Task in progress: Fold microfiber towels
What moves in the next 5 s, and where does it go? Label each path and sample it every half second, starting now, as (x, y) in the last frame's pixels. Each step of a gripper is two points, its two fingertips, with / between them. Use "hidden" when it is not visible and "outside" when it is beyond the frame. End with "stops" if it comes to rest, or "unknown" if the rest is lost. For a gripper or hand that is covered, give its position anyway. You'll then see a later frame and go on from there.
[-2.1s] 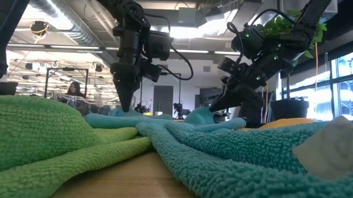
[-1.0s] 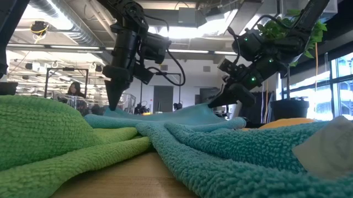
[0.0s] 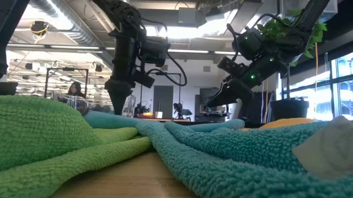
teal microfiber towel: (164, 124) (164, 124) (164, 124) (164, 124) (164, 124) (164, 124) (161, 123) (157, 122) (152, 120) (147, 115) (146, 114)
robot's left gripper: (119, 115)/(118, 116) (113, 108)/(112, 109) (128, 93)/(128, 94) (113, 98)/(110, 100) (104, 109)/(91, 115) (97, 123)/(86, 131) (92, 126)/(87, 128) (90, 109)/(90, 110) (84, 104)/(84, 104) (95, 86)/(95, 86) (97, 85)/(97, 85)
robot's right gripper: (207, 104)/(207, 102) (210, 104)/(208, 104) (225, 109)/(218, 108) (212, 84)/(204, 84) (219, 90)/(204, 92) (216, 93)/(203, 94) (212, 92)/(201, 93) (194, 62)/(187, 66) (133, 69)/(135, 70) (99, 89)/(105, 83) (103, 90)/(105, 88)

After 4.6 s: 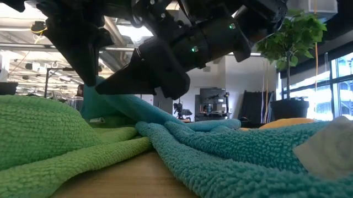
teal microfiber towel: (146, 114) (146, 114) (157, 121) (156, 108) (155, 95) (154, 91) (154, 90) (157, 90) (160, 88) (154, 83) (149, 77)
robot's left gripper: (95, 86)/(95, 86) (97, 85)/(97, 85) (63, 87)/(61, 87) (67, 69)/(58, 73) (97, 45)/(94, 49) (92, 77)/(91, 85) (105, 89)/(108, 98) (112, 96)/(116, 105) (118, 88)/(120, 92) (111, 66)/(111, 66) (117, 36)/(117, 36)
robot's right gripper: (99, 88)/(105, 83) (104, 91)/(105, 90) (126, 121)/(126, 121) (129, 73)/(129, 73) (131, 41)/(131, 41) (131, 42)/(131, 42) (128, 35)/(128, 35) (130, 35)/(130, 35) (142, 39)/(142, 39) (153, 32)/(153, 32) (159, 25)/(159, 25)

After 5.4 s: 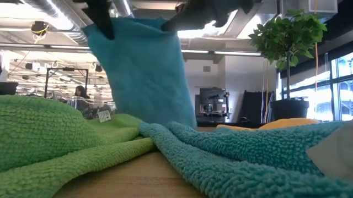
teal microfiber towel: (145, 73) (150, 75) (158, 94) (164, 108) (166, 112) (169, 116) (170, 118) (172, 120) (174, 122) stops
robot's left gripper: (110, 40)/(110, 40) (107, 39)/(107, 39) (116, 84)/(116, 84) (135, 99)/(135, 99) (135, 113)/(135, 113) (138, 110)/(138, 111) (143, 106)/(141, 111) (146, 101)/(145, 107) (132, 85)/(131, 91) (143, 79)/(139, 85) (146, 108)/(143, 119)
robot's right gripper: (164, 25)/(163, 25) (226, 39)/(224, 41) (223, 91)/(221, 91) (206, 111)/(205, 111) (204, 121)/(202, 120) (208, 124)/(203, 120) (221, 129)/(218, 127) (222, 109)/(220, 108) (230, 106)/(227, 106) (221, 93)/(214, 93) (216, 130)/(199, 119)

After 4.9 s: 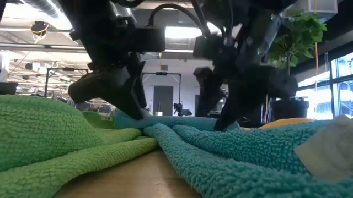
teal microfiber towel: (174, 122) (179, 122) (184, 122) (190, 122) (193, 121) (193, 117) (189, 109) (177, 95) (152, 71) (135, 66) (120, 70)
robot's left gripper: (145, 107)/(141, 118) (143, 109)/(139, 120) (137, 110)/(133, 121) (153, 95)/(149, 105) (160, 113)/(155, 125) (161, 98)/(158, 109) (150, 102)/(150, 102) (140, 75)/(140, 75) (122, 44)/(122, 44) (108, 46)/(108, 46) (99, 53)/(99, 53)
robot's right gripper: (217, 127)/(199, 118) (218, 128)/(210, 124) (227, 129)/(226, 129) (236, 132)/(229, 129) (230, 124)/(230, 123) (232, 118)/(230, 118) (224, 92)/(223, 91) (206, 73)/(205, 72) (178, 46)/(178, 46) (157, 45)/(157, 45) (140, 52)/(140, 51)

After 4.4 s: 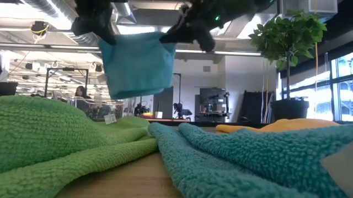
teal microfiber towel: (138, 65) (123, 69) (116, 69) (115, 72) (99, 80) (96, 89) (95, 99) (94, 108) (95, 111) stops
robot's left gripper: (110, 46)/(110, 46) (100, 53)/(100, 53) (98, 50)/(98, 50) (98, 54)/(98, 54) (94, 58)/(94, 58) (88, 72)/(88, 72) (88, 89)/(88, 89) (86, 96)/(86, 96) (87, 98)/(88, 100) (83, 94)/(84, 96) (99, 97)/(99, 98)
robot's right gripper: (161, 40)/(161, 40) (142, 49)/(142, 48) (135, 54)/(135, 54) (135, 58)/(135, 57) (147, 71)/(147, 67) (150, 70)/(150, 68) (151, 72)/(150, 70) (153, 73)/(152, 72) (155, 74)/(153, 74) (155, 73)/(153, 73) (152, 68)/(149, 68)

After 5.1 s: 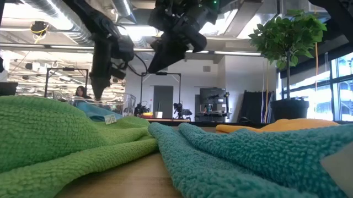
robot's left gripper: (97, 98)/(98, 100) (89, 105)/(91, 108) (86, 112)/(90, 113) (79, 117)/(84, 118) (89, 106)/(93, 108) (88, 116)/(92, 118) (102, 85)/(105, 87) (118, 47)/(122, 46) (137, 7)/(138, 3) (136, 39)/(136, 36) (118, 91)/(118, 88)
robot's right gripper: (153, 68)/(150, 69) (154, 69)/(151, 69) (153, 63)/(149, 64) (154, 63)/(150, 65) (156, 64)/(152, 66) (157, 65)/(152, 67) (158, 62)/(155, 64) (176, 55)/(176, 59) (221, 36)/(213, 45) (194, 74)/(191, 78) (202, 70)/(193, 76)

